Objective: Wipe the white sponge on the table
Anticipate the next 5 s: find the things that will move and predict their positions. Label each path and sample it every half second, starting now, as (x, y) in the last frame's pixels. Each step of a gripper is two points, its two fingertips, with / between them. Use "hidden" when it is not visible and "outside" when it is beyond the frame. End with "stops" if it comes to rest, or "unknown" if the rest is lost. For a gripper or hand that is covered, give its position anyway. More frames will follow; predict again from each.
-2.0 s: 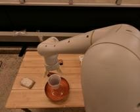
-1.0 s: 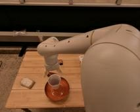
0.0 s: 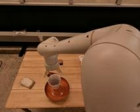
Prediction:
robot's right gripper: (45, 78)/(62, 74) (45, 77)/(61, 73) (33, 82)/(48, 72) (21, 86)/(35, 72) (17, 86)/(30, 73) (17, 88)/(30, 75) (18, 92)/(30, 79) (18, 90)/(29, 77) (18, 89)/(30, 77) (21, 89)/(30, 79) (24, 84)/(27, 81)

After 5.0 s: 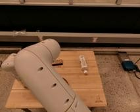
robot's right gripper: (24, 84)/(27, 81) (27, 79)/(29, 76) (31, 76)/(34, 73) (31, 77)/(34, 74) (28, 80)/(30, 77) (25, 84)/(27, 81) (28, 84)/(30, 82) (29, 84)/(31, 81) (34, 77)/(37, 75) (34, 75)/(37, 73) (31, 76)/(33, 74)

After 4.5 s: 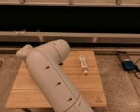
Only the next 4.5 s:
white sponge: hidden hidden hidden hidden (27, 84) (32, 84) (38, 81) (40, 78) (37, 78) hidden
robot's right gripper: (34, 75)/(37, 73) (31, 76)/(33, 74) (27, 79)/(30, 76) (25, 83)/(27, 80) (26, 86)/(29, 83) (33, 85)/(35, 82) (36, 82)/(38, 79) (38, 77)/(41, 75) (31, 78)/(38, 73) (25, 80)/(36, 70)

